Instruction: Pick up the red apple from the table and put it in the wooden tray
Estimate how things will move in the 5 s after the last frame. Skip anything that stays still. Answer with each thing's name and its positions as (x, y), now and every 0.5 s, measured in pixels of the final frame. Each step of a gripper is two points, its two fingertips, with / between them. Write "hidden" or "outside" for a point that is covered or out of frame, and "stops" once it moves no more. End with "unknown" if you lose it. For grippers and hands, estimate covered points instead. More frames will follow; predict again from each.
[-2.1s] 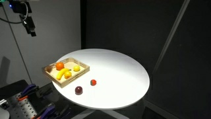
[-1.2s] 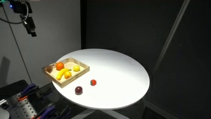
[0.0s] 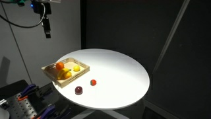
gripper: (48, 38)/(47, 34) (56, 42)/(54, 37) (60, 51)/(57, 44) (64, 60)/(61, 53) (71, 66)/(68, 60) (72, 67)/(69, 61) (72, 68)/(69, 61) (74, 72)/(70, 65) (75, 78)/(73, 70) (76, 83)/(75, 75) (79, 87)/(78, 80)

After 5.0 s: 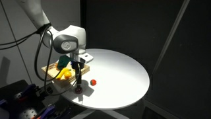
dark red apple: (79, 90) (79, 90) (79, 90) (79, 90) (79, 90) (79, 90) (79, 91) (79, 89) (78, 84) (75, 78) (72, 73)
gripper: (79, 87)/(78, 80) (78, 90)/(78, 82) (79, 92)/(78, 85) (79, 94)/(78, 86) (79, 95)/(78, 87) (79, 96)/(78, 89) (79, 96)/(78, 91) (80, 93)/(79, 89) (79, 87)/(78, 83) (76, 81)/(75, 76) (72, 77)/(70, 73)

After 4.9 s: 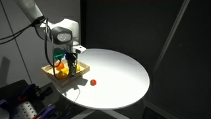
dark red apple: (72, 74) (70, 71) (70, 69) (70, 68) (70, 68) (70, 67) (69, 65) (71, 64) (71, 67) (71, 70) (71, 70)
gripper: (73, 77)/(71, 73) (71, 74)/(69, 71) (71, 71)/(68, 68) (71, 70)/(68, 67) (71, 70)/(68, 67) (71, 68)/(68, 66) (71, 67)/(68, 65) (72, 66)/(69, 64) (73, 66)/(68, 62) (74, 66)/(69, 62) (72, 65)/(68, 61)

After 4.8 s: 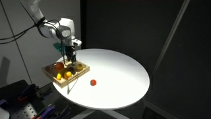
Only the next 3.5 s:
gripper: (73, 66)/(69, 62) (70, 63)/(66, 59) (69, 60)/(64, 56) (67, 57)/(61, 54) (65, 54)/(59, 50) (65, 50)/(59, 47) (65, 48)/(59, 44) (65, 48)/(59, 44)

